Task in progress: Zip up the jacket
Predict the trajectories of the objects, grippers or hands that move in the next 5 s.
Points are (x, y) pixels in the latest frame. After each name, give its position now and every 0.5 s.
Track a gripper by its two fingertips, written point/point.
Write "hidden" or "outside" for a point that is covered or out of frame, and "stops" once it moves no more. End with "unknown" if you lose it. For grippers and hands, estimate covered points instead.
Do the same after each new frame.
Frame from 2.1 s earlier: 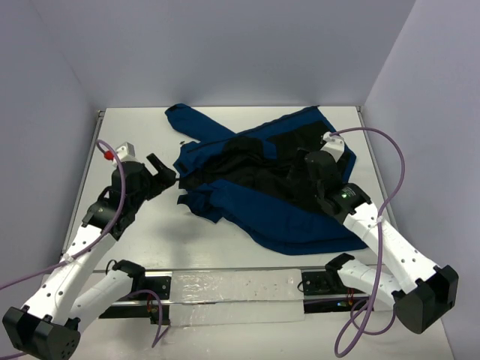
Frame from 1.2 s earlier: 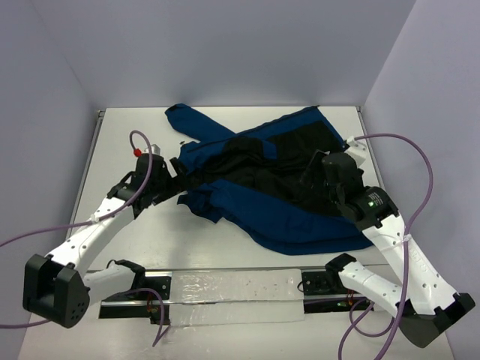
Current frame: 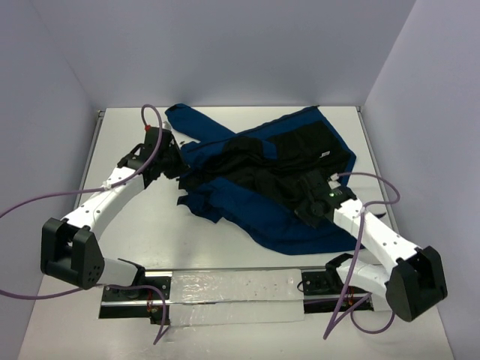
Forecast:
blue jacket with black lining: (272, 180) (273, 180) (272, 176) (271, 166) (270, 178) (267, 178) (265, 174) (256, 159) (255, 170) (252, 177) (252, 177)
robot's left gripper: (190, 169)/(190, 169) (177, 204)/(197, 194) (200, 187)/(200, 187) (208, 180)/(208, 180) (229, 198)/(252, 197) (180, 167)/(204, 160) (198, 176)/(198, 176) (167, 114)/(167, 114) (175, 201)/(194, 189) (191, 128)/(210, 119) (199, 148)/(218, 141)
robot's right gripper: (300, 218)/(300, 218) (296, 199)/(296, 199) (290, 165)/(290, 165) (283, 106)/(283, 106) (277, 123)/(297, 127) (287, 139)/(310, 145) (274, 187)/(274, 187) (315, 113)/(315, 113) (308, 183)/(326, 191) (297, 124)/(320, 132) (279, 129)/(300, 135)

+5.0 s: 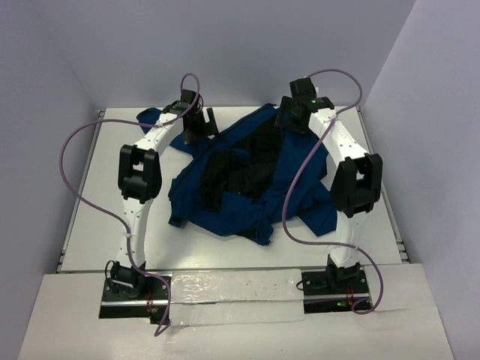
blue jacket with black lining: (252, 177) (251, 178) (240, 181) (232, 186) stops
robot's left gripper: (199, 144)/(218, 138) (209, 151)/(209, 151) (167, 124)/(167, 124) (170, 198)/(174, 195) (144, 164)/(157, 149) (148, 171)/(157, 157) (144, 154)/(155, 142) (150, 159)/(157, 153) (155, 153)/(155, 153) (195, 127)/(195, 127) (250, 156)/(250, 156)
robot's right gripper: (280, 128)/(301, 133) (293, 131)/(293, 131) (307, 128)/(307, 128) (280, 149)/(302, 150) (275, 110)/(298, 113) (274, 122)/(297, 124) (273, 124)/(295, 125) (273, 126)/(295, 127) (273, 125)/(295, 126) (271, 128)/(293, 130) (282, 150)/(303, 155)

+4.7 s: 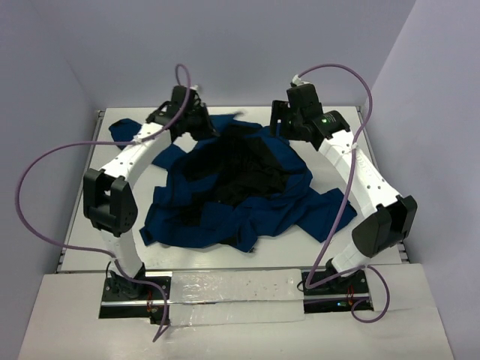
robot's left gripper: (217, 134)/(217, 134) (246, 157)/(246, 157) (215, 148)/(238, 149) (212, 144)/(236, 151) (231, 147)/(252, 157) (235, 152)/(244, 157) (236, 151)/(236, 151) (236, 153)/(240, 154) (227, 153)/(245, 157) (231, 151)/(245, 157) (234, 154)/(236, 155)
robot's right gripper: (271, 132)/(293, 134) (280, 155)/(300, 161) (276, 141)/(295, 148) (279, 129)/(299, 136) (286, 132)/(305, 139) stops

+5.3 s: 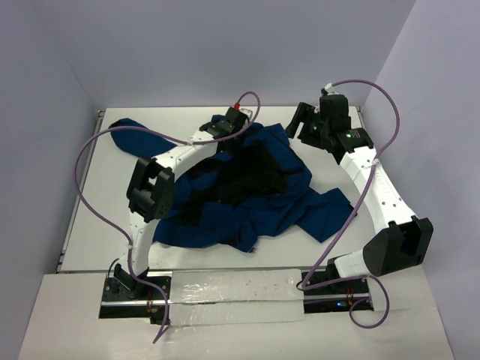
robot's left gripper: (235, 153)/(235, 153) (236, 141)/(236, 141) (239, 139)/(239, 139) (239, 143)/(239, 143) stops
robot's right gripper: (286, 131)/(305, 138) (264, 125)/(282, 132) (253, 124)/(266, 133) (251, 130)/(259, 136) (247, 134)/(254, 139) (243, 133)/(245, 135) (241, 131)/(242, 132) (244, 131)/(248, 134) (246, 128)/(254, 135) (250, 131)/(255, 135) (247, 130)/(251, 134)

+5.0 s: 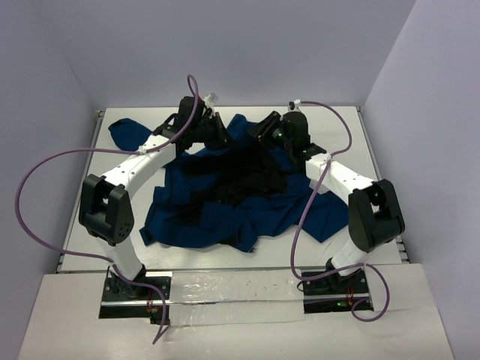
robot's left gripper: (237, 144)/(237, 144) (237, 144)/(237, 144) (233, 146)/(235, 145) (213, 137)/(227, 130) (231, 129)/(236, 125) (234, 126)/(236, 123) (236, 125)/(236, 125) (235, 125)/(235, 125) (235, 129)/(235, 129) (233, 127)/(233, 127) (232, 126)/(232, 126)
robot's right gripper: (246, 130)/(251, 134) (243, 129)/(246, 132) (242, 130)/(243, 131) (240, 125)/(240, 125) (236, 129)/(236, 129) (235, 129)/(235, 129) (233, 131)/(233, 131) (232, 131)/(233, 131) (233, 137)/(234, 137) (233, 138)/(236, 138) (228, 140)/(231, 139)

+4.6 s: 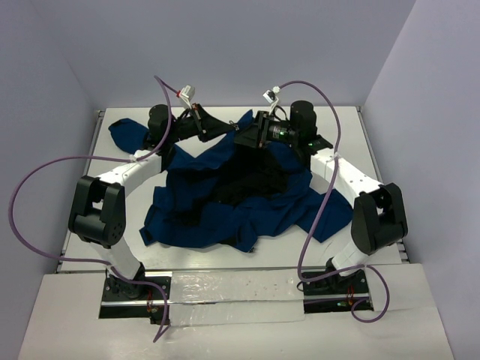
blue jacket with black lining: (234, 187) (234, 187) (234, 187) (234, 187) (234, 187) (234, 187) (234, 187) (232, 183) (229, 179) (228, 178) (232, 166)
robot's left gripper: (232, 127)/(232, 127) (232, 127)/(232, 127) (230, 127)/(230, 123) (231, 131)/(232, 124) (234, 129)/(234, 129) (233, 129)/(233, 129) (229, 139)/(229, 139) (205, 115)/(205, 115) (185, 103)/(185, 103) (180, 103)/(180, 103) (163, 95)/(163, 95)
robot's right gripper: (232, 140)/(235, 139) (229, 140)/(230, 139) (229, 139)/(229, 139) (228, 139)/(228, 139) (227, 139)/(227, 139) (232, 142)/(240, 141) (304, 125)/(319, 130) (298, 158)/(314, 164) (282, 159)/(299, 164) (288, 153)/(288, 153) (329, 91)/(329, 91)

